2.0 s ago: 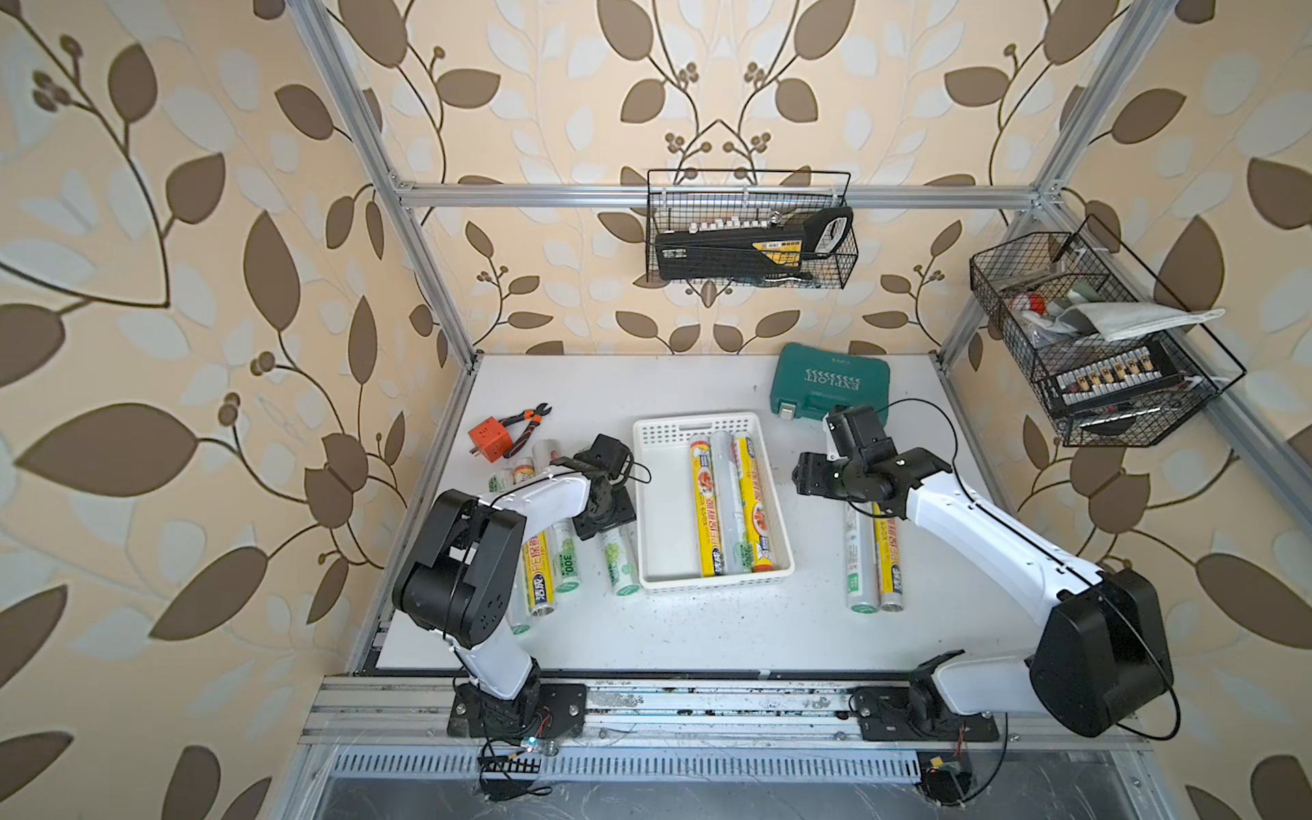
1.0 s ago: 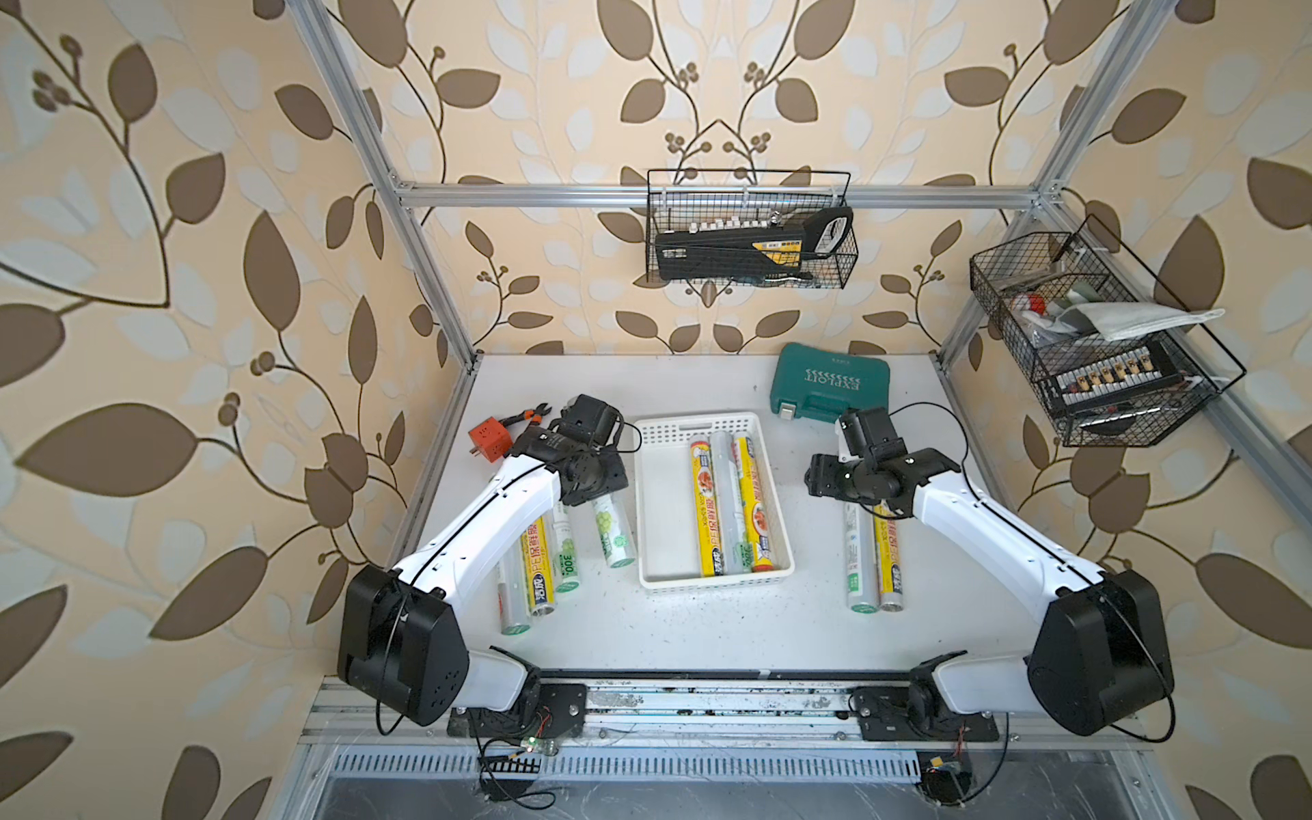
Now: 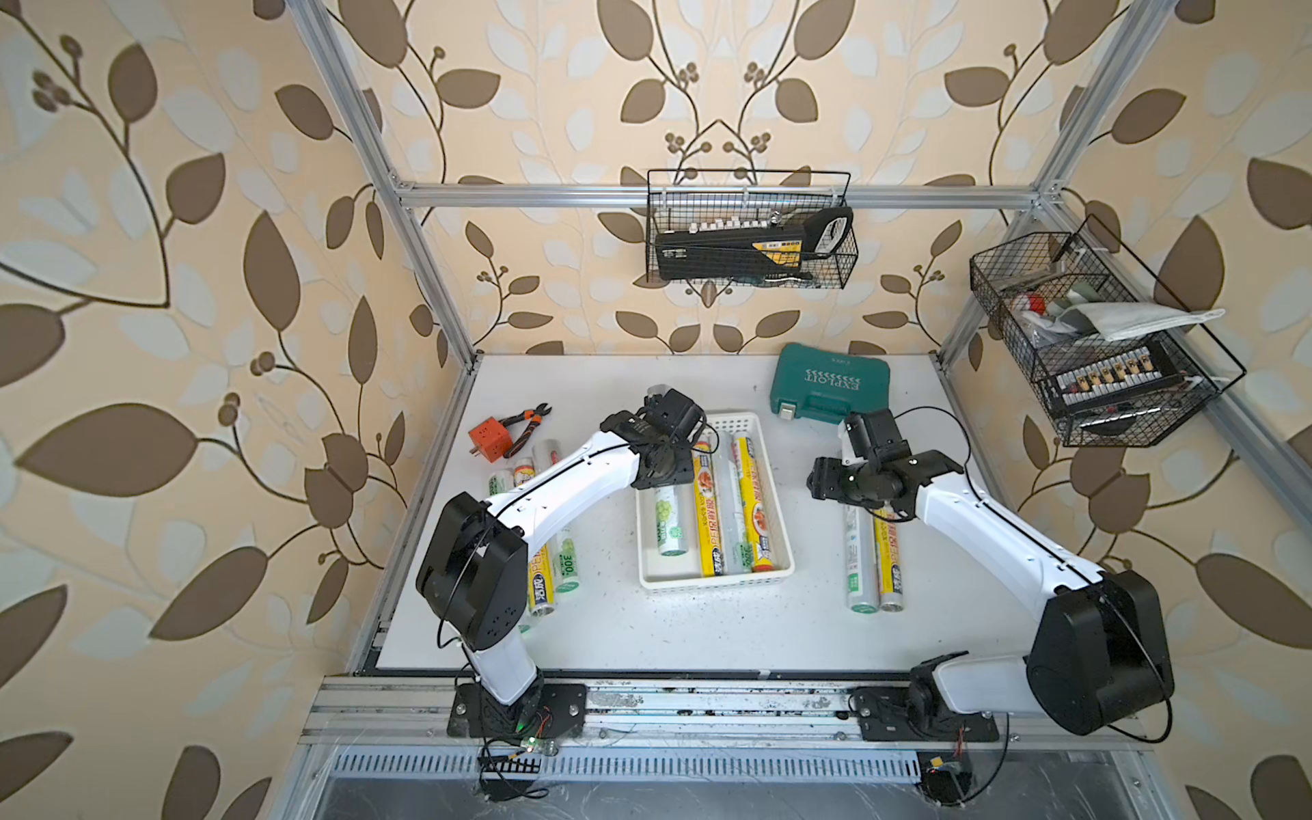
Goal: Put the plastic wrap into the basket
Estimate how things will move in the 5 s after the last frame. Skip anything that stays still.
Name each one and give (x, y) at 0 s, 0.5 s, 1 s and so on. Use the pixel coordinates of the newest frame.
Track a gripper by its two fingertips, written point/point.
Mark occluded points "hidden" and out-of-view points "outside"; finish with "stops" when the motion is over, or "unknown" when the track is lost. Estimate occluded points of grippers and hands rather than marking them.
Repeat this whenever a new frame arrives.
green-and-white plastic wrap roll: (664, 474) (672, 488) (677, 497) (677, 501) (678, 504) (679, 506) (675, 508) (666, 508) stops
robot's left gripper: (656, 473)/(682, 469) (666, 481)/(691, 477) (673, 500)/(698, 497) (672, 509)/(697, 505) (667, 512)/(694, 507) (668, 510)/(696, 505) (670, 489)/(702, 481) (622, 477)/(673, 465) (588, 485)/(644, 473) stops
robot's right gripper: (809, 482)/(843, 489) (808, 482)/(842, 489) (807, 484)/(841, 490) (807, 485)/(840, 491) (804, 490)/(837, 496) (807, 491)/(841, 498) (830, 498)/(865, 506) (841, 503)/(877, 512) (841, 509)/(877, 519) (838, 516)/(873, 526) (835, 522)/(867, 530)

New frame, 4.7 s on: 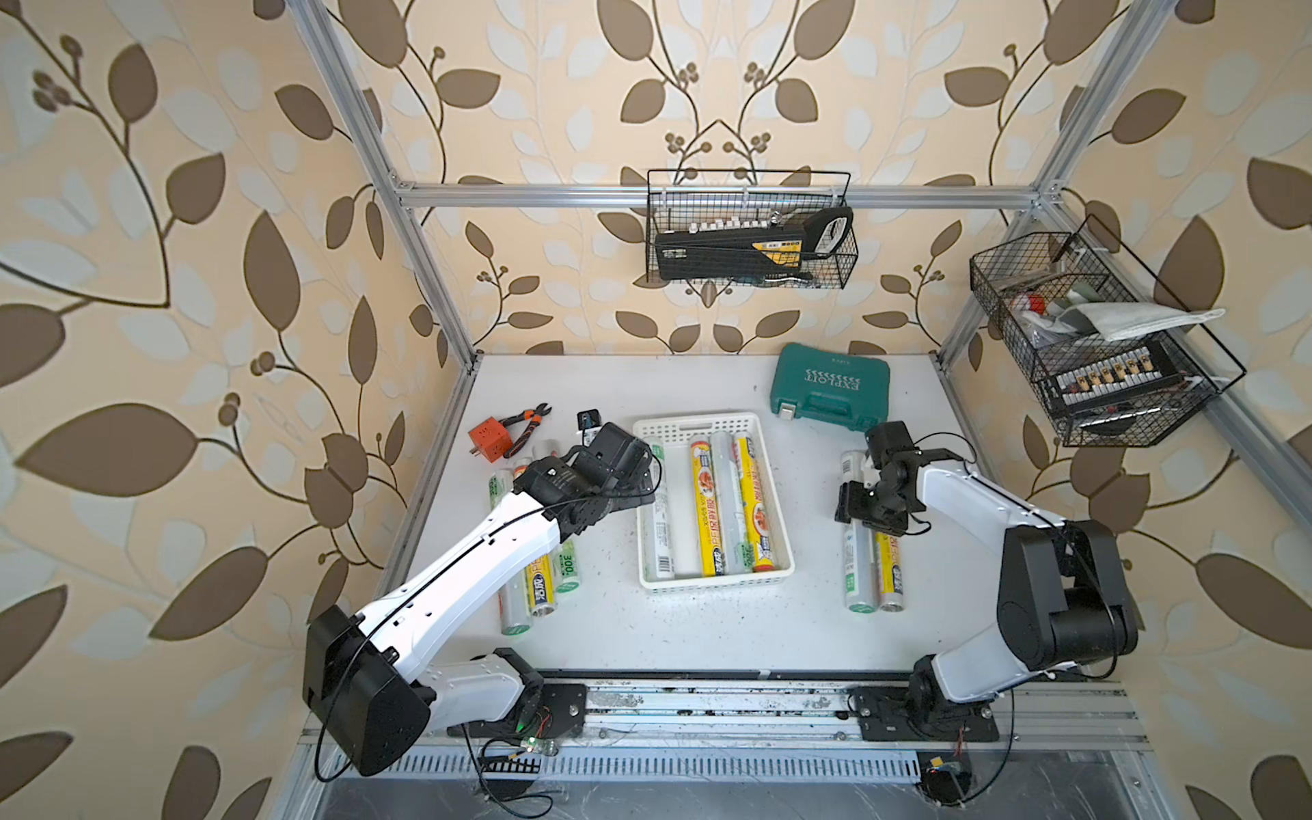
pale plastic wrap roll with red and green label: (857, 531) (850, 531) (846, 531) (835, 526) (806, 505) (763, 480) (709, 489) (689, 496) (687, 510) stops
robot's right gripper: (837, 518)/(871, 527) (834, 523)/(864, 531) (831, 525)/(857, 532) (819, 521)/(844, 526) (788, 502)/(812, 505) (745, 477)/(767, 481) (690, 487)/(712, 490) (675, 495)/(697, 497) (673, 505)/(696, 506) stops

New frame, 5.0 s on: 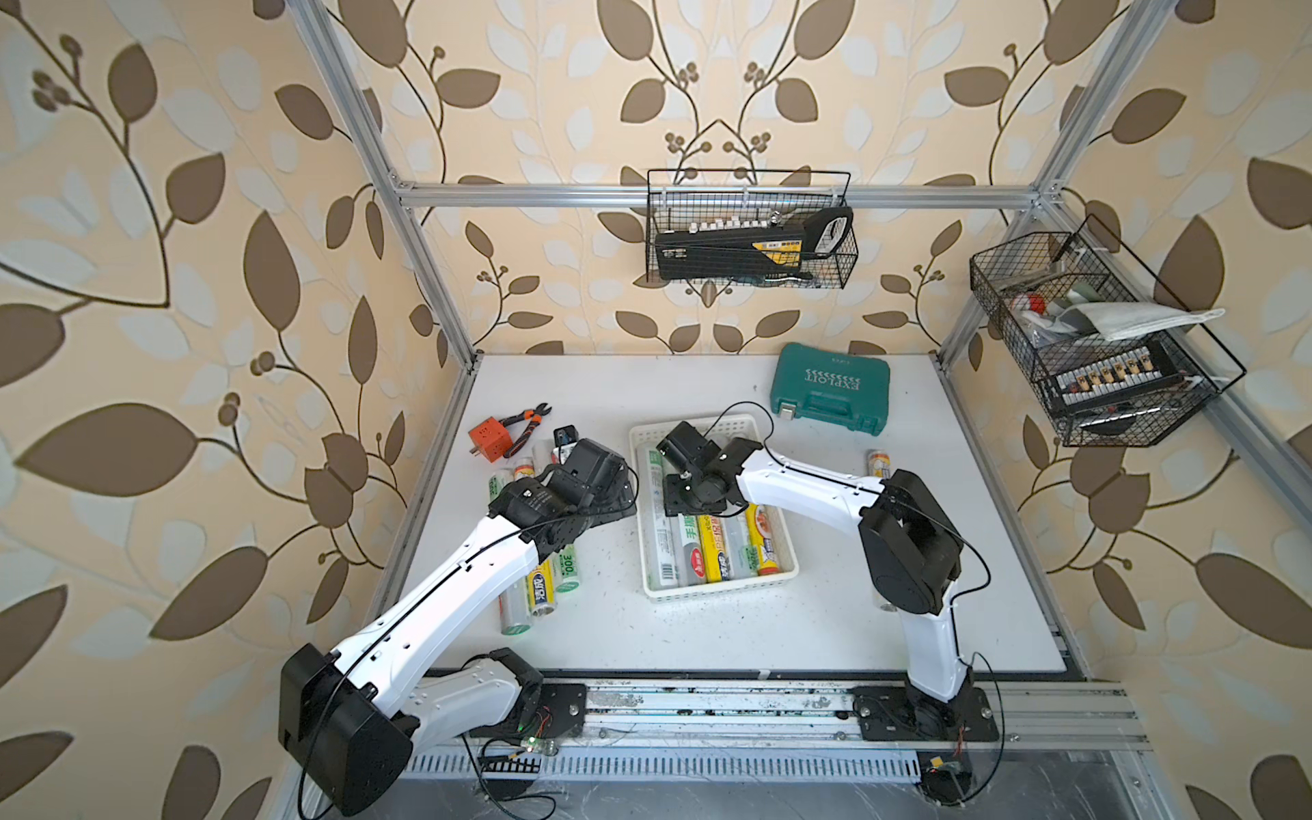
green-and-white plastic wrap roll: (558, 519) (558, 519) (558, 519) (558, 519) (560, 519) (566, 519) (580, 515) (597, 510) (605, 512) (610, 505) (651, 482)
robot's left gripper: (567, 507)/(622, 491) (568, 508)/(622, 493) (554, 509)/(608, 491) (538, 532)/(586, 506) (543, 532)/(588, 508) (554, 521)/(595, 501) (568, 516)/(604, 499) (584, 515)/(610, 503) (592, 517)/(615, 508) (594, 505)/(619, 496) (639, 481)/(665, 475)
robot's right gripper: (667, 505)/(694, 504) (682, 477)/(712, 475) (737, 479)/(769, 477) (785, 477)/(816, 482) (797, 477)/(828, 484) stops

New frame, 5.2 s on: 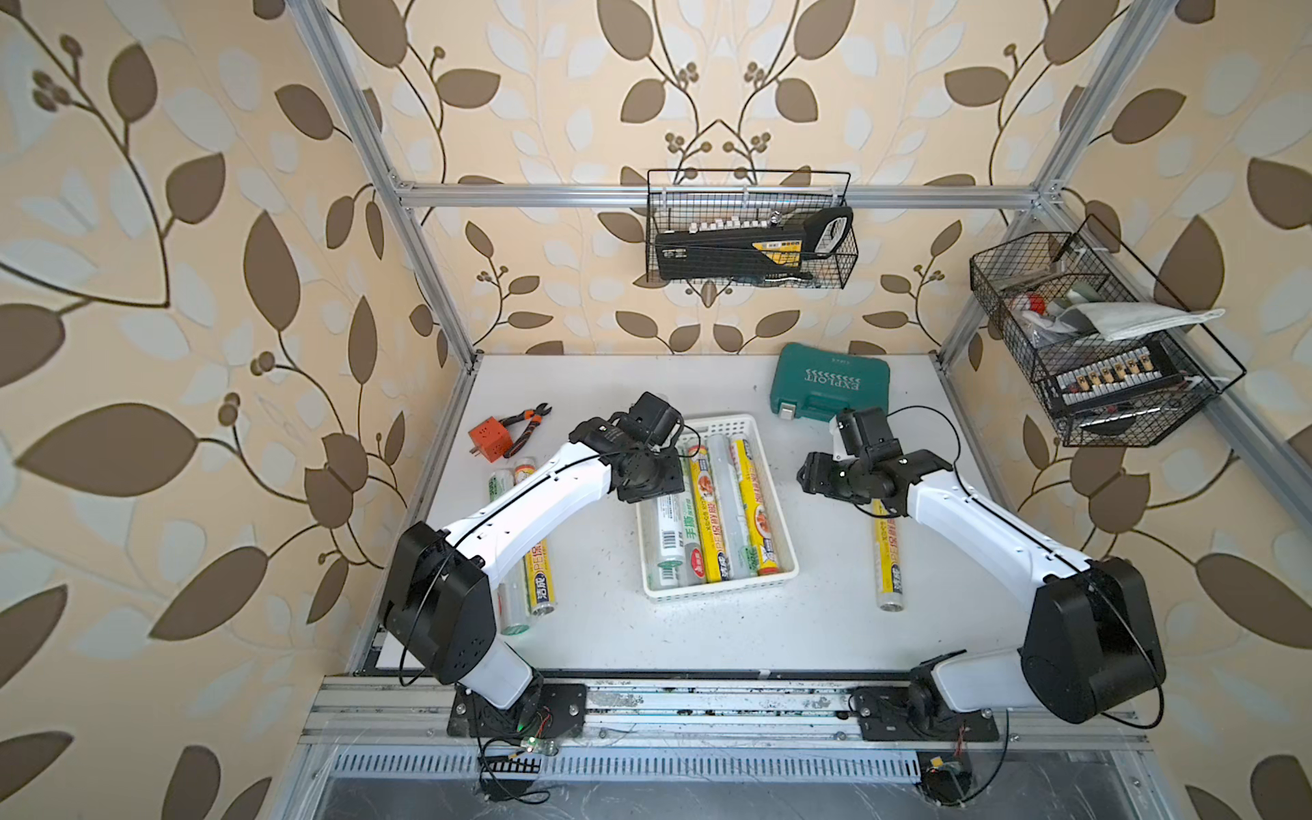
robot's left gripper: (652, 487)/(678, 481) (662, 497)/(687, 490) (659, 502)/(684, 496) (662, 505)/(687, 500) (656, 518)/(684, 511) (648, 510)/(688, 501) (597, 488)/(653, 473) (561, 501)/(619, 486) stops
robot's right gripper: (799, 476)/(829, 483) (799, 476)/(829, 483) (798, 477)/(828, 485) (797, 480)/(827, 487) (797, 480)/(826, 487) (799, 483)/(829, 490) (816, 486)/(854, 492) (858, 490)/(909, 505) (859, 517)/(904, 532) (856, 522)/(896, 535) (855, 519)/(891, 530)

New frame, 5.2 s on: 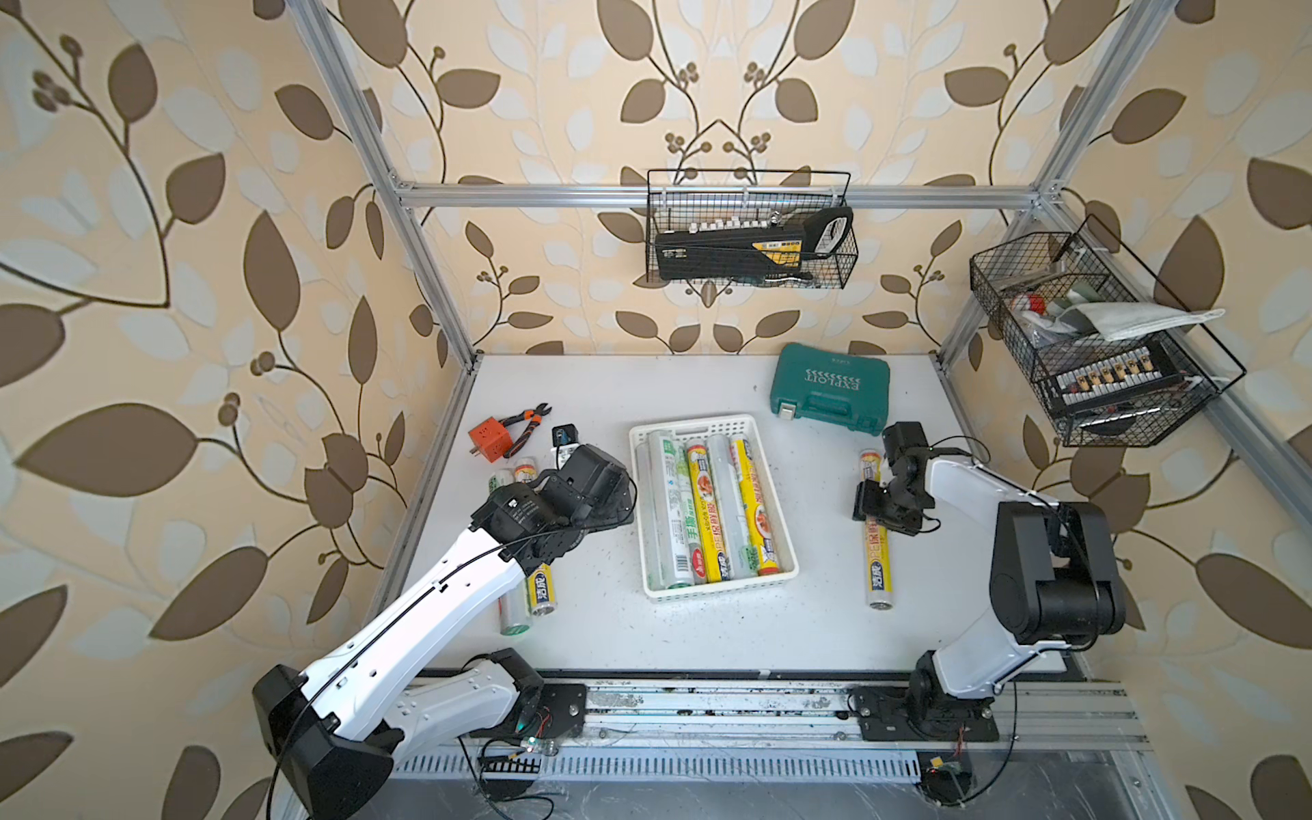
yellow plastic wrap roll: (875, 529) (871, 529) (871, 523) (832, 494) (777, 494) (740, 502) (738, 490) (742, 498) stops
robot's left gripper: (561, 506)/(619, 494) (563, 511)/(622, 501) (541, 521)/(602, 507) (539, 524)/(599, 510) (537, 530)/(597, 516) (538, 531)/(598, 518) (539, 531)/(599, 517) (540, 530)/(600, 517) (538, 530)/(598, 516) (537, 530)/(597, 516) (521, 530)/(579, 508)
robot's right gripper: (855, 517)/(888, 527) (856, 519)/(879, 527) (858, 512)/(878, 518) (823, 483)/(842, 487) (759, 486)/(778, 488) (725, 495)/(744, 496) (722, 481)/(741, 481) (727, 489)/(746, 488) (728, 491)/(751, 491) (733, 489)/(758, 488) (732, 450)/(760, 450)

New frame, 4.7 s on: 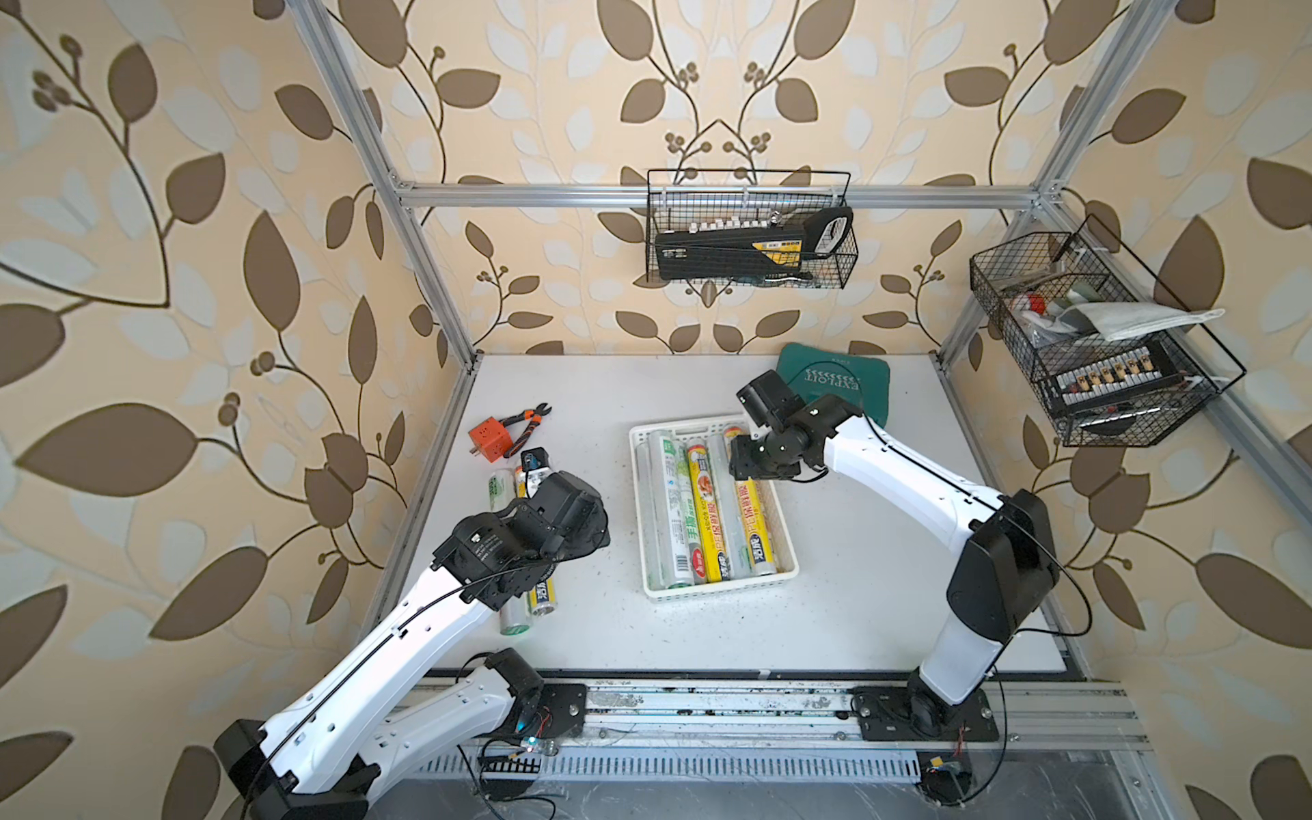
yellow plastic wrap roll: (533, 539) (533, 539) (533, 539) (538, 538) (547, 536) (555, 529) (565, 512) (574, 494) (648, 447) (703, 461) (718, 484)
robot's left gripper: (535, 530)/(595, 515) (513, 539)/(566, 512) (517, 552)/(563, 522) (528, 547)/(573, 520) (536, 542)/(579, 519) (545, 540)/(577, 524) (557, 535)/(575, 526) (565, 496)/(585, 488) (637, 446)/(660, 442) (698, 468)/(719, 466) (711, 488)/(732, 484)
robot's right gripper: (732, 470)/(759, 470) (727, 440)/(755, 440) (734, 443)/(761, 440) (736, 451)/(762, 446) (734, 450)/(760, 445) (733, 454)/(759, 450) (735, 454)/(761, 450) (743, 453)/(769, 450) (764, 452)/(790, 452) (775, 450)/(801, 452) (778, 448)/(804, 451)

